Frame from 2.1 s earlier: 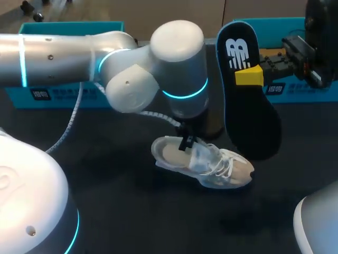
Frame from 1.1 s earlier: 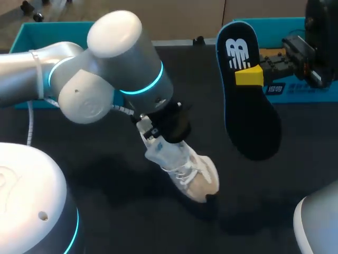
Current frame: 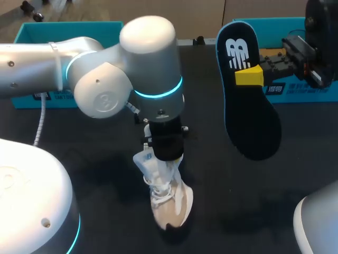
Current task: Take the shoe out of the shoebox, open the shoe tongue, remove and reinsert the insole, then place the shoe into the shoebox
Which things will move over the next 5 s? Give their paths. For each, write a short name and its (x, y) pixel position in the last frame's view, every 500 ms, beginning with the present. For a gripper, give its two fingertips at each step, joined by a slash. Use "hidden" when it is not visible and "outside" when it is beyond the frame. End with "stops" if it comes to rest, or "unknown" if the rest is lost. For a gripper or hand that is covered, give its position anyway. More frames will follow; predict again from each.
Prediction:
white and beige sneaker: (166, 177) (170, 184) (177, 186) stops
black and blue insole: (247, 92) (247, 92) (247, 92) (247, 92) (247, 92) (247, 92) (247, 92) (247, 92) (247, 92) (250, 90) (253, 87)
robot's left gripper: (174, 160)/(173, 160) (179, 169)/(177, 169) (189, 174)/(187, 174) (209, 163)/(188, 167) (210, 131)/(182, 144) (204, 114)/(181, 135) (202, 98)/(183, 122) (193, 90)/(180, 115) (192, 81)/(185, 106) (185, 77)/(182, 102) (184, 75)/(180, 101)
robot's right gripper: (236, 79)/(235, 78) (236, 79)/(235, 78) (236, 79)/(235, 78) (236, 79)/(235, 78) (236, 79)/(235, 78) (236, 79)/(235, 78) (236, 79)/(235, 78) (236, 79)/(235, 78) (236, 79)/(235, 78) (236, 79)/(235, 78) (243, 75)/(243, 75)

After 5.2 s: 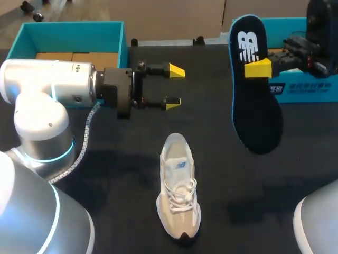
black and blue insole: (255, 86) (253, 85) (249, 86) (244, 86) (233, 91) (222, 92) (215, 89) (206, 85) (200, 85) (195, 84) (194, 85)
robot's left gripper: (184, 75)/(180, 101) (184, 75)/(180, 101) (184, 75)/(180, 101) (184, 75)/(180, 100) (184, 75)/(180, 100) (184, 75)/(180, 100) (184, 75)/(180, 100) (184, 75)/(180, 100) (186, 77)/(181, 101) (189, 78)/(183, 101) (195, 79)/(190, 97)
robot's right gripper: (245, 72)/(245, 71) (242, 71)/(242, 70) (242, 68)/(241, 68) (233, 66)/(233, 67) (224, 64)/(223, 64) (220, 69)/(219, 70) (204, 65)/(204, 66) (196, 61)/(196, 62) (188, 61)/(188, 61) (187, 60)/(187, 61) (184, 64)/(184, 64)

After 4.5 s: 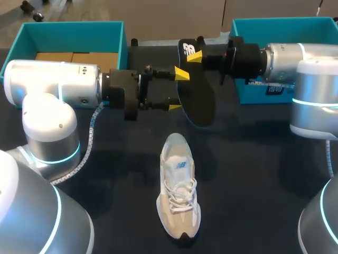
black and blue insole: (195, 84) (194, 85) (192, 87) (191, 88) (191, 88) (192, 86) (188, 86) (176, 84) (169, 81) (166, 75) (161, 69)
robot's left gripper: (188, 78)/(183, 102) (195, 79)/(189, 97) (193, 80)/(188, 95) (190, 83)/(186, 94) (189, 83)/(186, 92) (189, 86)/(188, 89) (188, 84)/(187, 85) (171, 81)/(171, 83) (164, 76)/(164, 78) (163, 73)/(162, 75) (155, 68)/(155, 70)
robot's right gripper: (187, 60)/(187, 61) (184, 64)/(184, 64) (184, 64)/(184, 64) (184, 64)/(184, 64) (183, 64)/(183, 64) (183, 64)/(183, 64) (186, 60)/(184, 68) (197, 58)/(193, 82) stops

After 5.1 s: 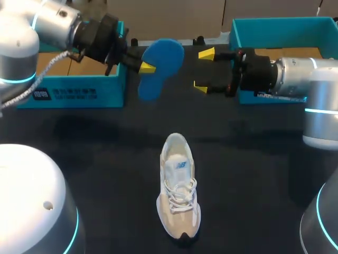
black and blue insole: (161, 68) (161, 70) (162, 82) (162, 84) (162, 87) (161, 90) (160, 93) stops
robot's left gripper: (156, 67)/(155, 69) (157, 69)/(156, 70) (158, 79)/(158, 79) (161, 76)/(161, 75) (161, 76)/(161, 75) (159, 82)/(159, 80) stops
robot's right gripper: (198, 57)/(194, 82) (198, 57)/(194, 82) (198, 57)/(194, 82) (198, 57)/(194, 82) (198, 57)/(194, 82) (192, 55)/(195, 81) (177, 36)/(191, 64) (163, 28)/(188, 53) (146, 32)/(177, 49) (136, 42)/(170, 51) (134, 31)/(167, 43)

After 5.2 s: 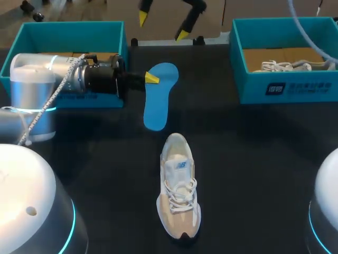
black and blue insole: (160, 95) (160, 95) (160, 95) (158, 89) (155, 79) (152, 66) (144, 50) (140, 49) (139, 48) (143, 55) (146, 56)
robot's left gripper: (158, 83)/(158, 81) (158, 83)/(158, 81) (158, 83)/(158, 81) (158, 81)/(158, 79) (153, 68)/(153, 66) (149, 61)/(148, 61) (142, 51)/(142, 52) (138, 53)/(138, 55) (138, 50)/(138, 52) (140, 53)/(141, 55) (144, 53)/(144, 55)
robot's right gripper: (142, 26)/(173, 40) (161, 26)/(187, 45) (176, 30)/(193, 54) (184, 36)/(193, 62) (189, 39)/(193, 65) stops

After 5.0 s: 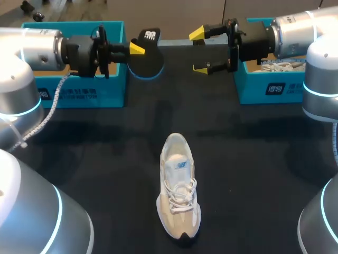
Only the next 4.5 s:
black and blue insole: (146, 56) (151, 62) (155, 63) (159, 64) (159, 65) (160, 66) (161, 67) (164, 68) (172, 69) (175, 71)
robot's left gripper: (144, 53)/(144, 55) (149, 60)/(149, 62) (152, 61)/(152, 63) (156, 62)/(156, 64) (156, 64)/(156, 66) (157, 65)/(157, 67) (158, 66)/(158, 68) (158, 66)/(158, 71) (135, 56)/(131, 83) (138, 59)/(127, 87)
robot's right gripper: (189, 40)/(193, 66) (181, 49)/(185, 74) (170, 57)/(176, 78) (163, 66)/(168, 79) (160, 71)/(163, 79) (160, 73)/(162, 77) (161, 76)/(162, 77) (163, 77)/(163, 78) (173, 80)/(173, 81) (174, 80)/(174, 81)

